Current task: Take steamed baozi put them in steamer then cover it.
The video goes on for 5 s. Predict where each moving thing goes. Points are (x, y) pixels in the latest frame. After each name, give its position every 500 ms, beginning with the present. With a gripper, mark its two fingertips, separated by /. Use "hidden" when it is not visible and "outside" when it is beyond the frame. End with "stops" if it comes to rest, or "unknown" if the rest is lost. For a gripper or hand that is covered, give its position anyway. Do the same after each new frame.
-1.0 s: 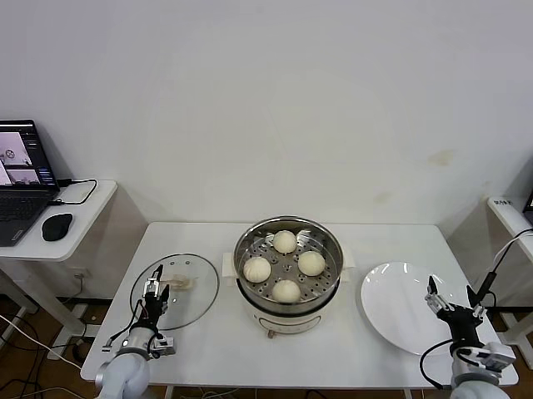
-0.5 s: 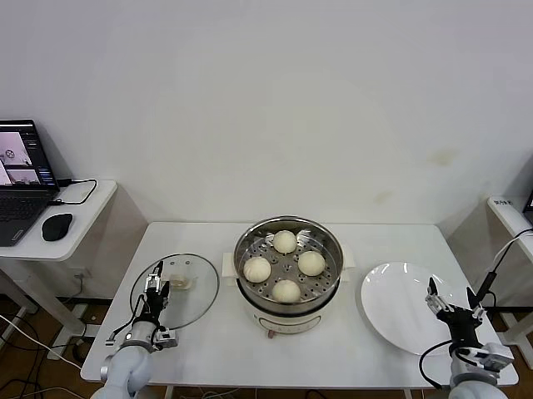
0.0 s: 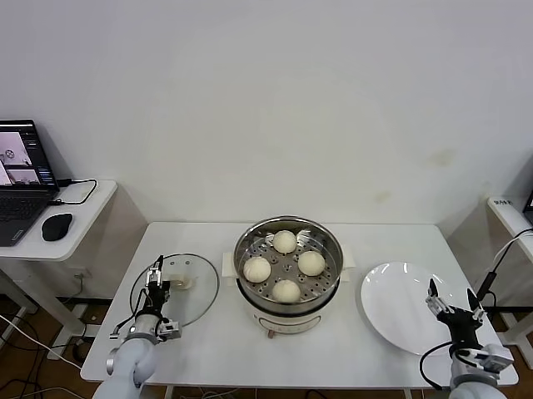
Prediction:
glass lid with cream handle: (175, 291) (176, 289) (176, 289) (159, 282) (142, 274) (127, 265) (160, 247) (226, 246) (283, 249) (295, 254) (292, 257)
robot's left gripper: (164, 255)/(171, 275) (165, 259)/(172, 275) (169, 262)/(172, 271) (165, 268)/(165, 270) (149, 262)/(149, 263) (119, 237)/(120, 239) (146, 216)/(147, 218) (217, 215)/(218, 217) (274, 216)/(274, 218) (289, 221)/(289, 224) (290, 224)/(290, 227)
robot's right gripper: (473, 292)/(438, 281) (474, 294)/(439, 282) (476, 295)/(441, 283) (476, 294)/(441, 282) (469, 285)/(435, 274) (470, 281)/(435, 270) (474, 283)/(438, 271) (483, 286)/(446, 273) stops

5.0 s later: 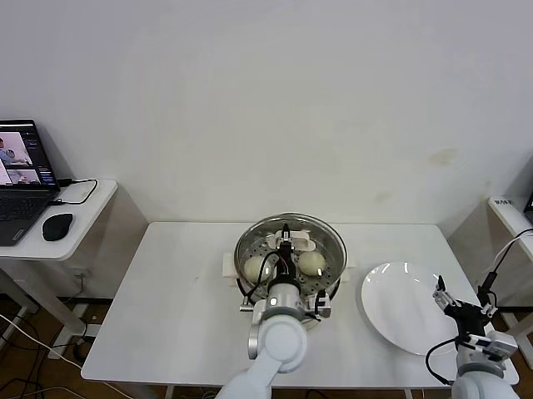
robot's left gripper: (290, 224)/(290, 227) (290, 227)/(290, 229) (288, 227)/(288, 229) (288, 229)/(288, 231) (289, 230)/(289, 232) (290, 225)/(290, 237) (293, 222)/(294, 247) (270, 223)/(277, 249) (190, 229)/(221, 249) (158, 282)/(195, 291) (144, 301)/(183, 307)
robot's right gripper: (484, 290)/(447, 277) (484, 290)/(447, 278) (484, 291)/(446, 279) (483, 292)/(446, 279) (483, 292)/(446, 279) (483, 292)/(446, 279) (483, 293)/(446, 280) (474, 292)/(437, 282) (441, 292)/(406, 288) (415, 305)/(382, 303) (407, 313)/(374, 312)

